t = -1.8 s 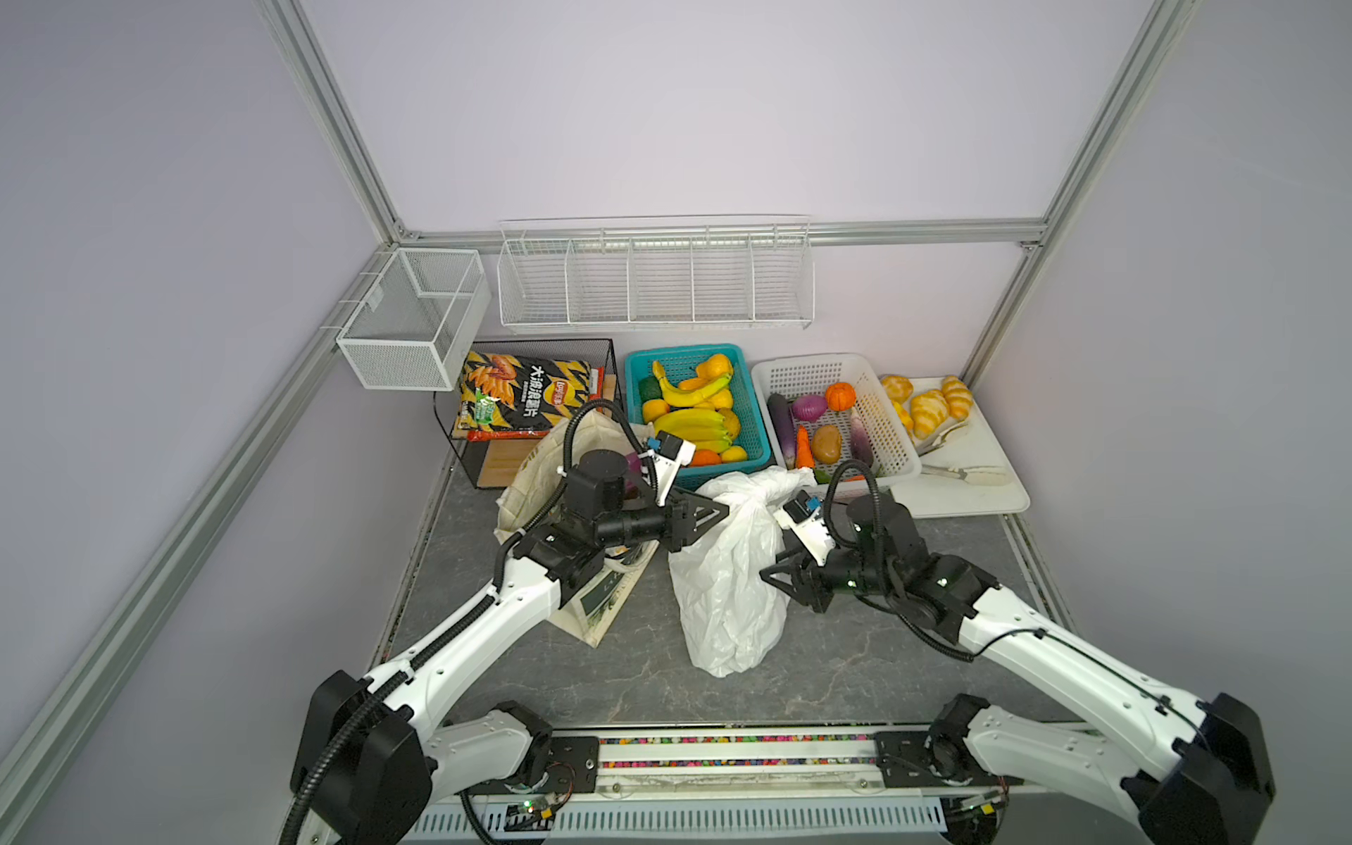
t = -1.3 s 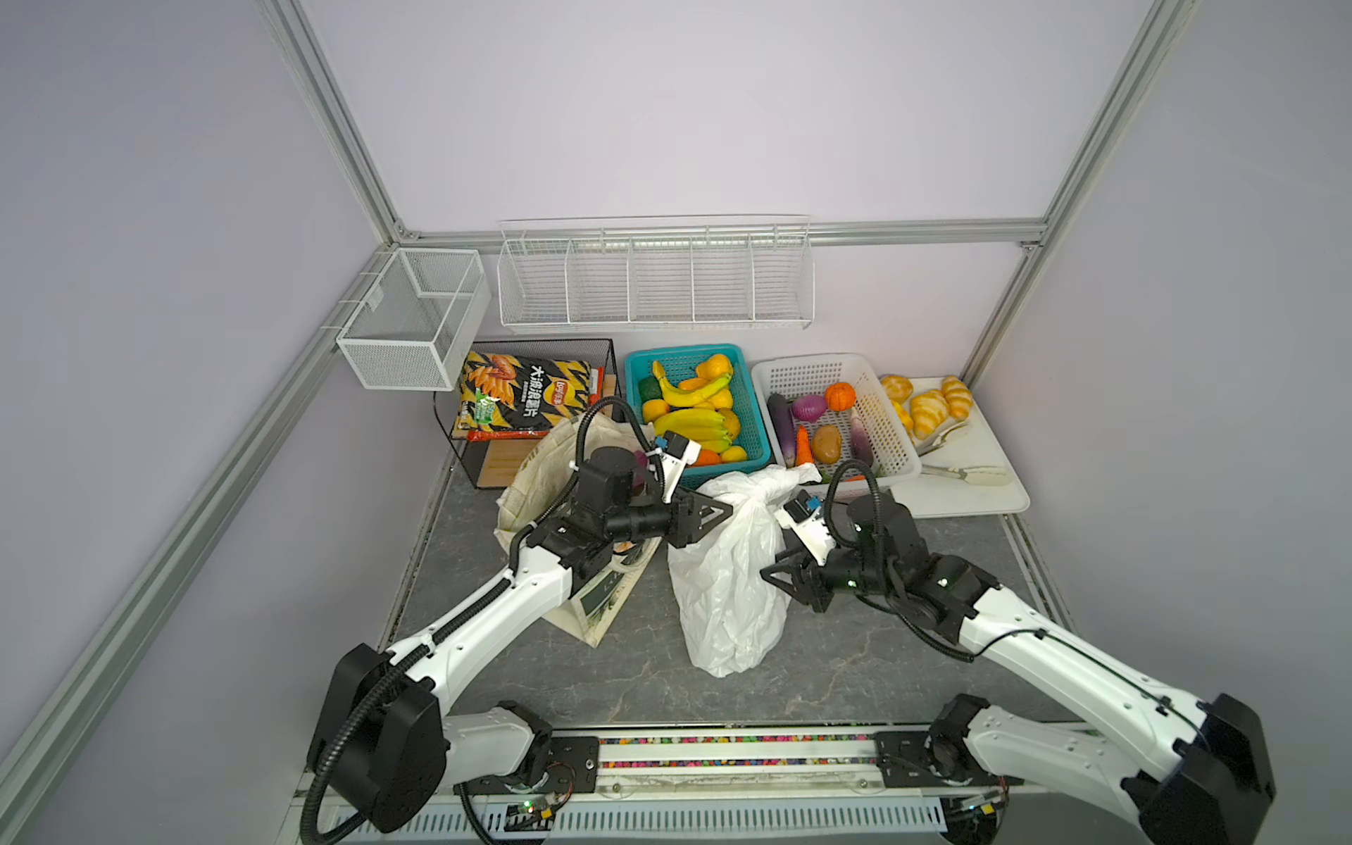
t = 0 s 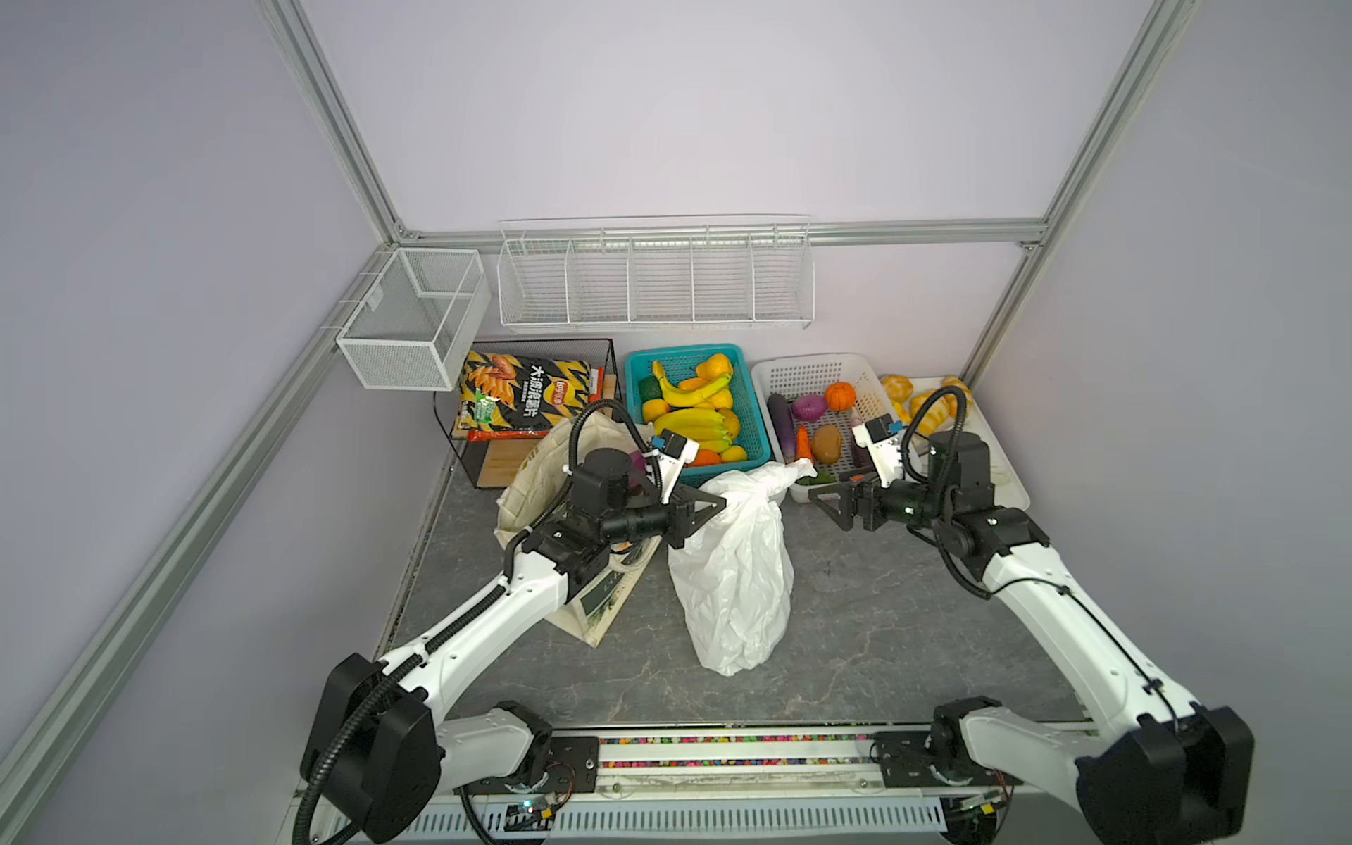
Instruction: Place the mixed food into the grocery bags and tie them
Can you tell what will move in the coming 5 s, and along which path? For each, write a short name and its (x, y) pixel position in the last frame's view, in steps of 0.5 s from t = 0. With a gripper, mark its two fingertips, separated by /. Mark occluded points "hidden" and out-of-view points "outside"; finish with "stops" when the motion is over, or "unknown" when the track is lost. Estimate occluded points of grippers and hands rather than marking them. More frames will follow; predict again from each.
white plastic bag: (731, 566) (731, 566) (731, 566) (733, 566) (752, 562) (748, 564) (748, 564) (761, 567) (763, 572) stops
robot's left gripper: (723, 502)/(724, 503) (723, 503)/(724, 504) (707, 501)/(709, 503) (678, 511)/(680, 512) (669, 512)/(672, 513) (702, 493)/(725, 504) (723, 508)/(730, 512) (706, 527)/(708, 528) (692, 515)/(717, 527) (747, 467)/(793, 499) (753, 522)/(792, 550)
robot's right gripper: (809, 494)/(839, 478) (785, 487)/(802, 463) (801, 479)/(802, 478) (820, 496)/(821, 496) (850, 506)/(852, 505) (841, 502)/(843, 501) (841, 502)/(843, 501) (870, 515)/(871, 515) (844, 522)/(880, 516) (874, 488)/(932, 482) (879, 496)/(938, 492)

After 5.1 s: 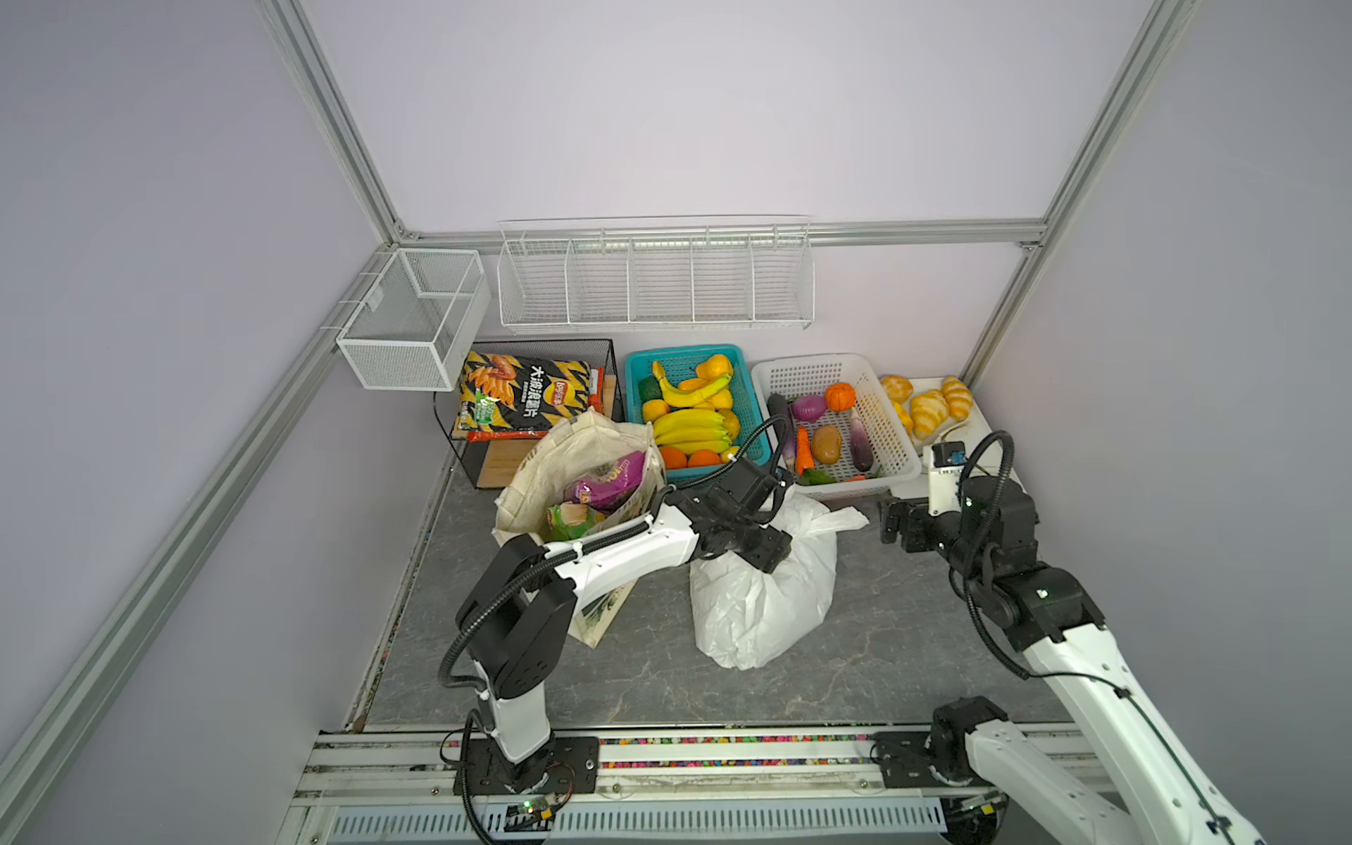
white plastic bag: (765, 579) (763, 575) (697, 454) (623, 456) (584, 461) (595, 472) (600, 477) stops
cream canvas tote bag: (577, 526) (577, 526) (577, 526) (585, 531) (590, 536) (593, 540) stops
robot's left gripper: (758, 532)/(788, 554) (781, 542)/(783, 544) (679, 415)/(682, 417) (539, 375)/(543, 376) (573, 445)/(576, 446) (593, 475)/(597, 476) (617, 491)/(620, 492) (618, 504)/(620, 505) (616, 505)/(619, 505) (614, 508)/(617, 508) (629, 514)/(632, 514)
robot's right gripper: (878, 497)/(936, 493) (878, 497)/(937, 492) (897, 486)/(957, 481) (869, 491)/(921, 483) (866, 495)/(918, 487) (865, 497)/(916, 489) (863, 500)/(914, 491) (739, 524)/(776, 501) (653, 497)/(686, 484) (658, 495)/(662, 494) (667, 498)/(669, 498)

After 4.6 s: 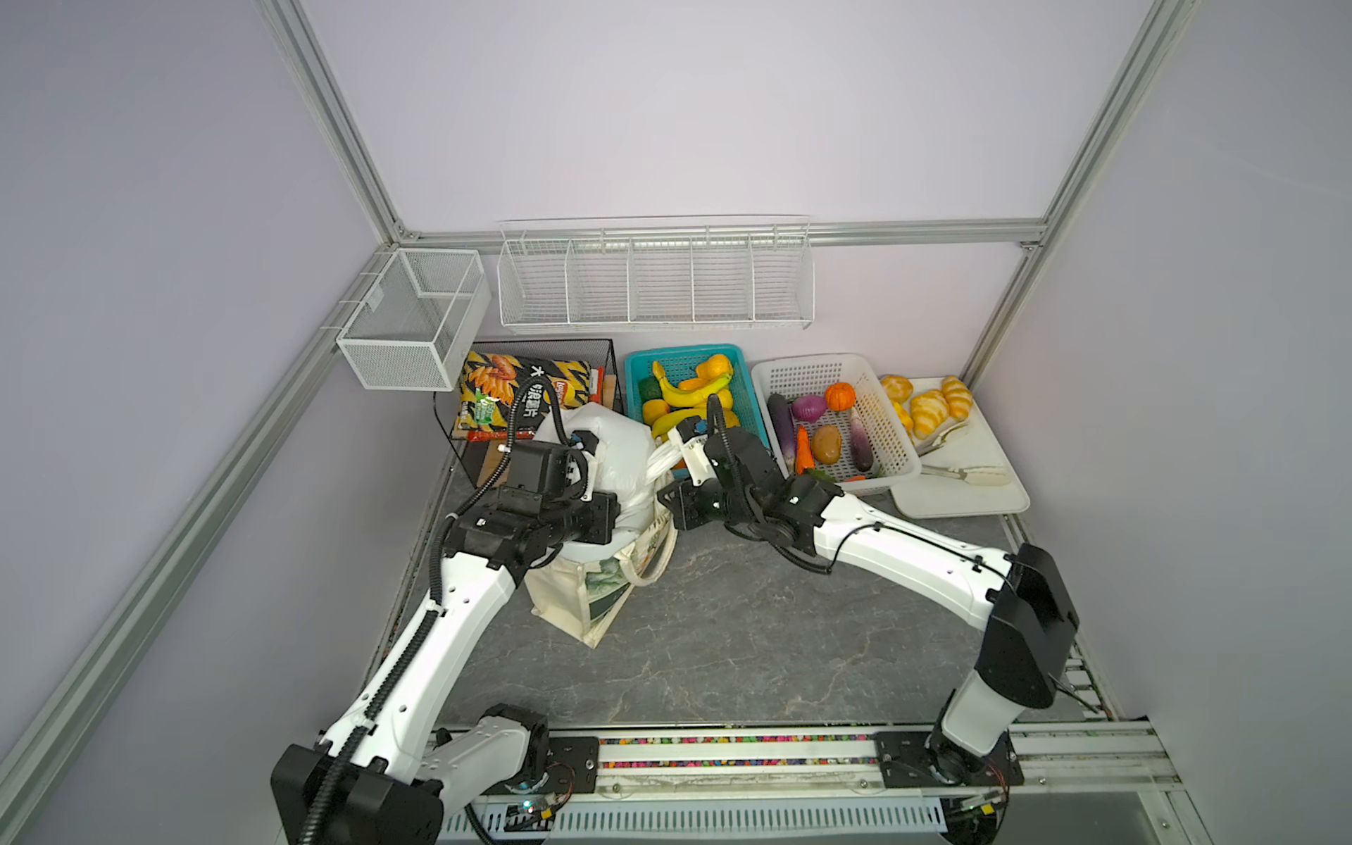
white plastic bag: (598, 484) (606, 484) (608, 487) (603, 492) (610, 502) (614, 509) stops
robot's left gripper: (615, 509)/(617, 510) (631, 513)/(633, 514) (594, 507)/(631, 509) (584, 426)/(623, 427) (606, 491)/(630, 489) (617, 500)/(640, 498) (614, 506)/(645, 503) (573, 458)/(621, 455) (587, 528)/(629, 529) (610, 536)/(647, 537) (599, 514)/(641, 514)

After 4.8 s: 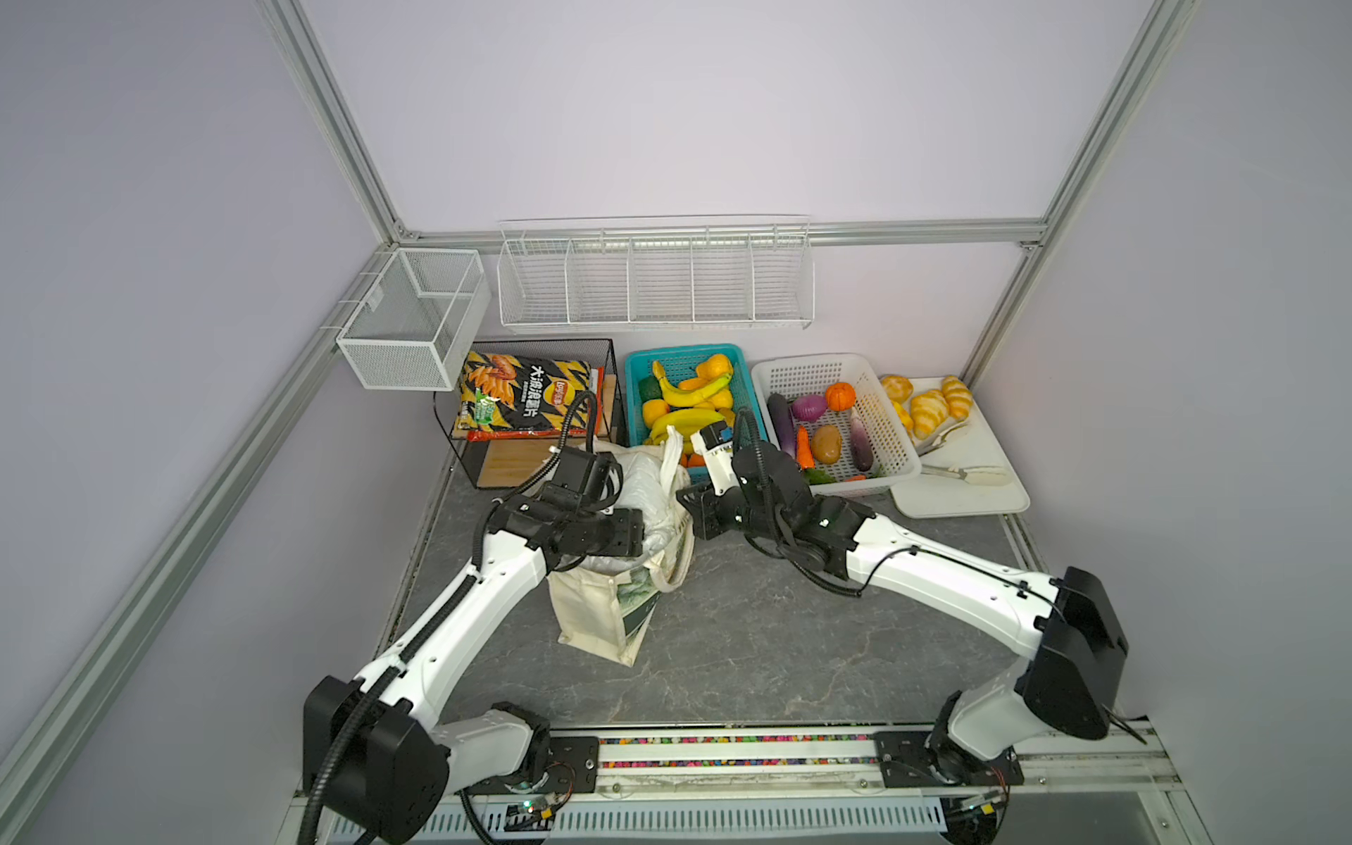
white plastic bag: (625, 509) (623, 515) (623, 520) (624, 520) (624, 518) (616, 513) (624, 515) (682, 526) (739, 534) stops
cream canvas tote bag: (617, 553) (617, 553) (617, 553) (618, 553) (618, 553) (613, 551) (619, 553) (678, 563) (737, 568) stops
robot's left gripper: (605, 534)/(645, 535) (627, 471)/(656, 470) (641, 471)/(668, 471) (633, 507)/(652, 507) (619, 495)/(656, 496) (508, 461)/(558, 448) (503, 476)/(549, 458) (496, 485)/(545, 470) (514, 504)/(559, 483) (489, 519)/(543, 498) (514, 511)/(567, 503)
robot's right gripper: (678, 494)/(679, 493) (680, 495)/(681, 495) (680, 495)/(681, 495) (681, 496)/(682, 495) (683, 493)/(692, 489) (711, 466)/(756, 445) (673, 498)/(694, 488) (775, 498)/(779, 496) (824, 486)/(875, 474) (896, 523)/(946, 529) (882, 509)/(929, 510)

